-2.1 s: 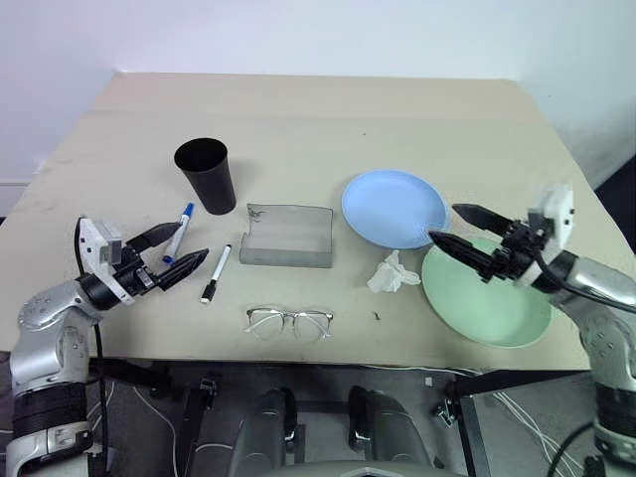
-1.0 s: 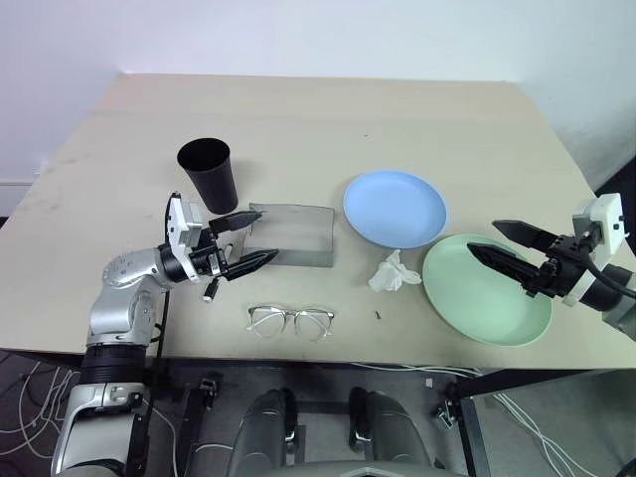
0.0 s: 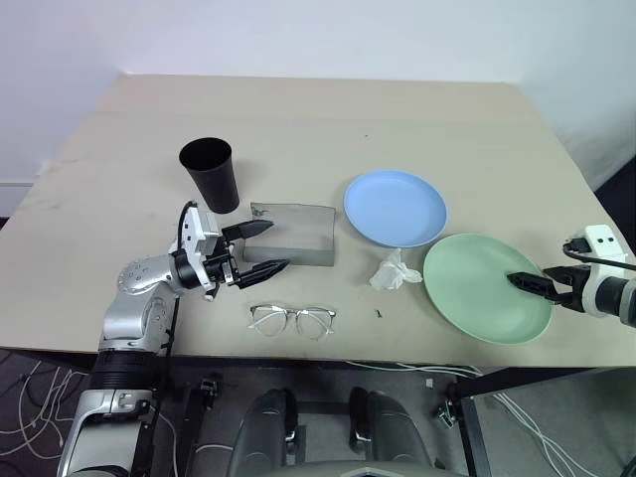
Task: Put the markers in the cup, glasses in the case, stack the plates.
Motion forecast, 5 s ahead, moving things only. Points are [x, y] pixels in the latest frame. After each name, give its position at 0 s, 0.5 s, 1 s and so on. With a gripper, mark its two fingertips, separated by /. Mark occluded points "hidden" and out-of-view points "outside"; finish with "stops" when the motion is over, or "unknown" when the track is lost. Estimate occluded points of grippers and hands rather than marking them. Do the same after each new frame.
green plate: [487, 290] [487, 282] [489, 214] [454, 182] [394, 202] [386, 203] [384, 203] stops
crumpled white tissue: [394, 273] [393, 272] [391, 271] [388, 270] [387, 269] [387, 269] [386, 270] [383, 270] [391, 236] [399, 202] [400, 190]
blue-capped marker: [182, 232] [182, 232] [179, 233] [176, 234] [174, 235] [174, 235] [172, 235] [166, 237] stops
black-capped marker: [219, 272] [219, 272] [216, 273] [214, 274] [212, 274] [212, 274] [211, 275] [207, 277] stops
black cup: [209, 176] [209, 176] [206, 176] [202, 177] [200, 177] [200, 177] [198, 177] [193, 179] stops
left gripper: [274, 223]/[290, 261] [270, 231]/[288, 267] [266, 225]/[284, 260] [261, 221]/[280, 256] [256, 221]/[275, 255] [254, 218]/[274, 251] [248, 220]/[268, 253] [244, 229]/[265, 261] [243, 226]/[265, 259] [242, 222]/[264, 256] [238, 220]/[262, 253]
right gripper: [537, 273]/[507, 276] [530, 264]/[519, 261] [539, 201]/[533, 198] [504, 174]/[499, 172] [437, 190]/[433, 189] [416, 192]/[408, 195] [401, 220]/[382, 243] [389, 246]/[370, 271] [394, 219]/[381, 235] [399, 192]/[392, 199] [395, 174]/[387, 179]

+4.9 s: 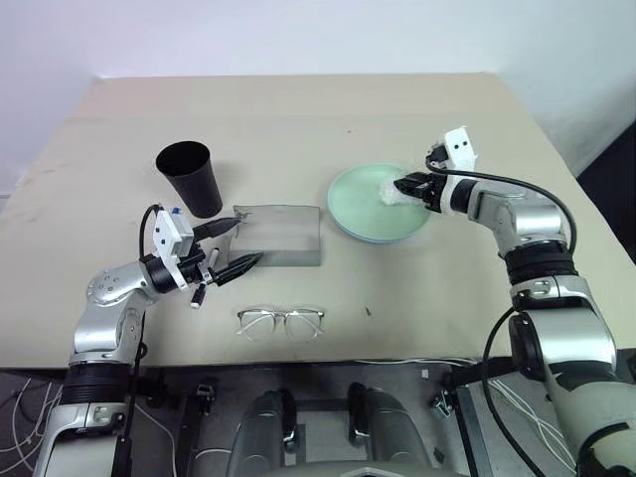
green plate: [382, 203] [375, 201] [375, 201] [375, 201] [375, 201] [371, 199] [371, 199] [367, 198] [351, 194] stops
crumpled white tissue: [400, 191] [399, 189] [397, 183] [399, 184] [399, 184] [396, 183] [396, 183] [391, 182] [374, 179] stops
clear-framed glasses: [281, 324] [276, 321] [276, 321] [276, 321] [276, 321] [273, 322] [273, 322] [270, 321] [257, 319] stops
grey glasses case: [277, 236] [271, 235] [271, 235] [271, 235] [271, 235] [266, 235] [266, 235] [263, 234] [249, 234] stops
blue-capped marker: [166, 237] [161, 237] [161, 237] [161, 237] [161, 237] [155, 240] [155, 240] [151, 240] [137, 243] stops
black-capped marker: [207, 277] [202, 277] [202, 277] [202, 277] [202, 277] [197, 278] [197, 278] [194, 278] [181, 280] [179, 282] [177, 283]
black cup: [191, 179] [186, 179] [186, 179] [186, 179] [186, 179] [179, 179] [179, 179] [175, 179] [160, 182] [158, 184] [155, 185]
left gripper: [241, 220]/[264, 252] [226, 221]/[250, 254] [205, 236]/[229, 268] [208, 241]/[230, 275] [204, 265]/[220, 309] [199, 265]/[215, 310] [190, 257]/[209, 298] [153, 244]/[178, 282] [135, 243]/[162, 275] [147, 235]/[174, 269] [154, 237]/[179, 270]
right gripper: [397, 181]/[394, 183] [385, 144]/[360, 164] [300, 241]/[293, 272] [277, 284]/[273, 314] [270, 299]/[268, 331] [268, 291]/[266, 323] [259, 252]/[252, 283] [330, 140]/[312, 162] [362, 146]/[342, 165] [341, 169]/[325, 191] [313, 212]/[300, 238]

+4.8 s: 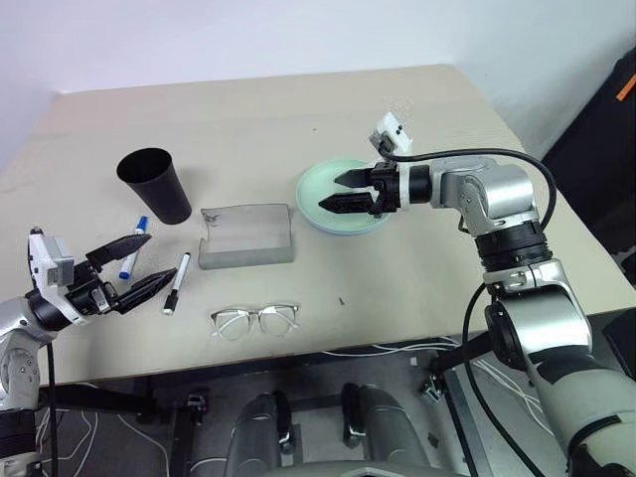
clear-framed glasses: [255, 322] [255, 322] [255, 322] [255, 324] [252, 294] [247, 241] [244, 238] [241, 251] stops
left gripper: [151, 235]/[177, 268] [158, 239]/[183, 273] [163, 245]/[188, 279] [166, 251]/[191, 284] [165, 255]/[191, 288] [164, 258]/[190, 291] [161, 265]/[189, 298] [158, 269]/[187, 302] [160, 265]/[188, 299] [161, 262]/[189, 295] [160, 259]/[189, 292]
right gripper: [334, 180]/[318, 204] [281, 261]/[272, 290] [256, 304]/[250, 336] [250, 317]/[247, 338] [246, 287]/[243, 298] [241, 230]/[238, 236] [239, 234]/[236, 240] [234, 249]/[232, 259] [232, 239]/[227, 269] [235, 199]/[226, 220] [259, 181]/[254, 191]

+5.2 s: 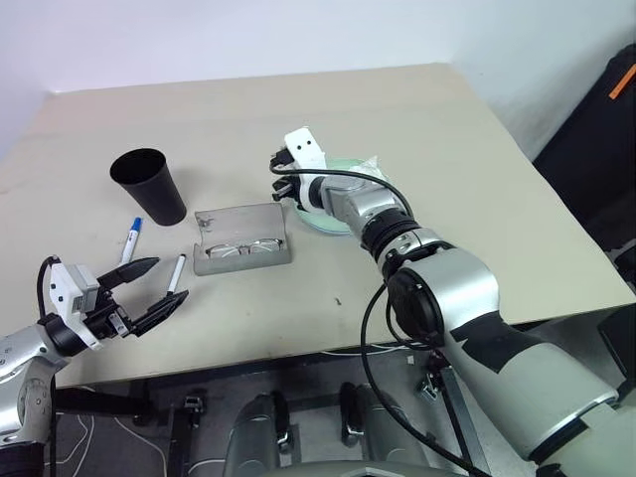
grey glasses case: [241, 238] [240, 240] [240, 240] [239, 240] [237, 244] [238, 252] [239, 254] [240, 255] [240, 255] [240, 255] [234, 257]
left gripper: [160, 258]/[189, 291] [158, 267]/[187, 299] [158, 265]/[187, 297] [157, 266]/[185, 297] [155, 269]/[184, 301] [152, 260]/[182, 291] [141, 248]/[173, 275] [93, 240]/[134, 254] [87, 244]/[129, 241] [117, 248]/[154, 243] [111, 258]/[139, 254]
right gripper: [274, 185]/[272, 196] [258, 217]/[266, 230] [264, 202]/[256, 209] [270, 201]/[253, 215] [266, 215]/[252, 232] [255, 226]/[248, 246] [251, 231]/[244, 251] [268, 209]/[262, 230] [283, 211]/[274, 230] [294, 216]/[284, 234] [298, 218]/[288, 235]

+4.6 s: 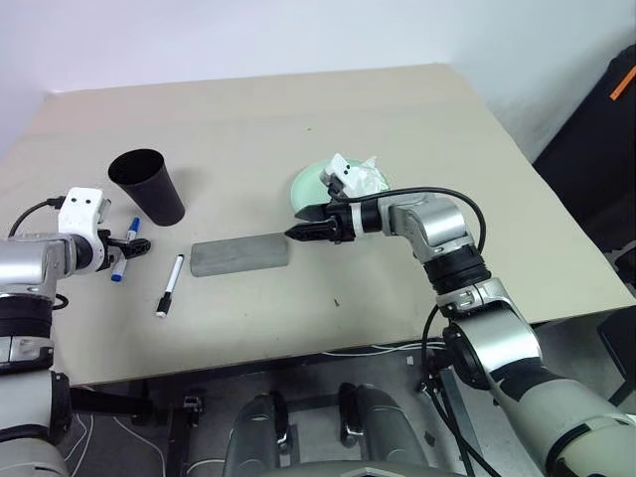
green plate: [340, 195] [333, 196] [325, 197] [333, 196] [345, 196] stops
crumpled white tissue: [365, 177] [357, 178] [348, 180] [356, 179] [368, 178] stops
grey glasses case: [240, 255] [233, 257] [227, 259] [233, 256] [244, 250] stops
blue-capped marker: [125, 250] [120, 256] [115, 262] [66, 216] [16, 151] [69, 134] [122, 117] [139, 117] [138, 124] [149, 150] [163, 174]
black-capped marker: [170, 286] [164, 290] [158, 293] [165, 288] [175, 279] stops
black cup: [146, 188] [139, 192] [133, 196] [142, 190] [156, 182] [157, 181] [159, 181] [160, 181] [161, 181] [163, 181] [170, 180]
left gripper: [115, 247]/[151, 243] [110, 260]/[136, 257] [105, 273]/[121, 271] [61, 229]/[74, 227] [15, 166]/[28, 164] [68, 151]/[82, 150] [121, 136]/[135, 136] [137, 136]/[150, 137] [135, 142]/[148, 143] [134, 140]/[155, 143] [129, 134]/[160, 139]
right gripper: [294, 216]/[284, 234] [299, 218]/[289, 236] [304, 221]/[293, 238] [304, 206]/[293, 225] [301, 186]/[290, 209] [313, 189]/[298, 214] [325, 192]/[306, 219] [333, 193]/[313, 223] [339, 193]/[317, 222] stops

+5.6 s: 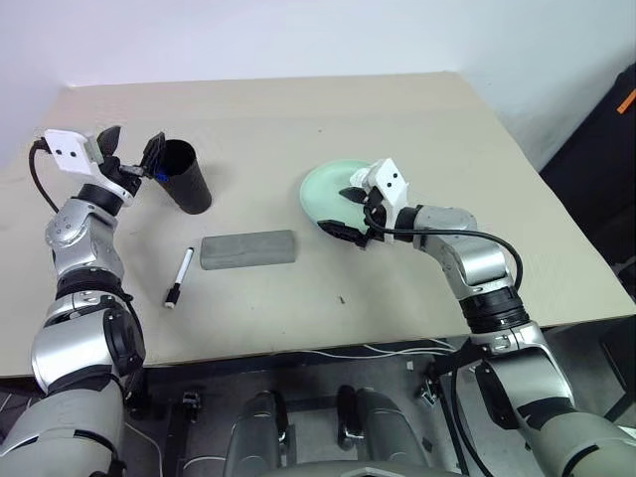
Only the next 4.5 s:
blue-capped marker: [177, 189] [184, 176] [186, 173] [187, 172] [188, 174] [185, 181] [179, 181] stops
black-capped marker: [178, 278] [176, 279] [177, 279] [178, 278] [179, 278] [172, 281] [144, 248] [67, 155] [81, 82] [128, 81]
left gripper: [120, 126]/[163, 132] [117, 117]/[161, 126] [117, 195]/[157, 205] [131, 265]/[167, 275] [157, 282]/[185, 288] [161, 285]/[176, 285] [137, 252]/[149, 251] [61, 163]/[74, 162] [76, 92]/[89, 90] [125, 89]/[136, 88]
right gripper: [339, 192]/[317, 223] [338, 192]/[316, 223] [337, 186]/[317, 217] [338, 179]/[319, 212] [342, 178]/[324, 212] [352, 180]/[332, 212] [353, 178]/[333, 210] [353, 173]/[332, 206] [354, 168]/[333, 203] [360, 170]/[336, 205]

